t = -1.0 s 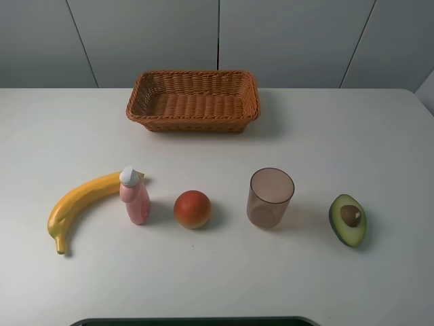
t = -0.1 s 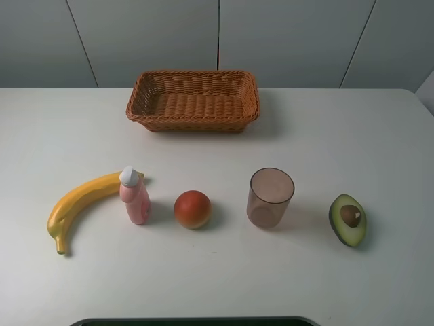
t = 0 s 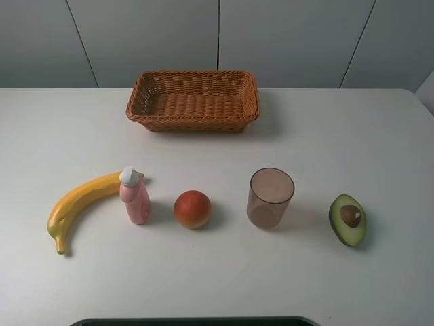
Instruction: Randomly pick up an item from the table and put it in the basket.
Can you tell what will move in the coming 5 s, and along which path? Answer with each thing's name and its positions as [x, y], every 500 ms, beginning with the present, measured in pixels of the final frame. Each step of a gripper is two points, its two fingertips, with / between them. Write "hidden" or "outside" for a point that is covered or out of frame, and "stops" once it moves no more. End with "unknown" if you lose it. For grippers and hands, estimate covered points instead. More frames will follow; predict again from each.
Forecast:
avocado half with pit: [348, 220] [348, 220] [348, 220] [348, 220] [348, 220] [348, 220] [348, 220] [349, 220] [343, 162] [331, 70] [305, 14]
black robot gripper: outside outside outside outside [377, 163]/[428, 159] [340, 204]/[393, 198] [330, 224]/[380, 219] [329, 231]/[370, 226] outside outside outside

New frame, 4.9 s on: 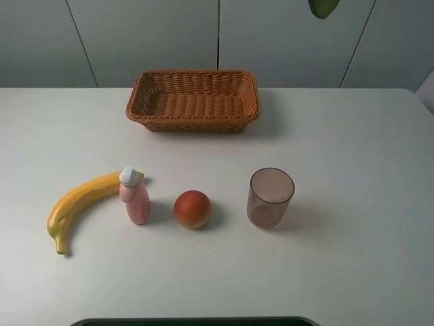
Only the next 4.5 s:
avocado half with pit: [322, 0] [249, 57] [213, 85] [196, 96] [186, 101] stops
black robot gripper: outside [205, 88]/[230, 83] [200, 92]/[226, 89] [199, 79]/[233, 71] outside outside outside outside outside outside

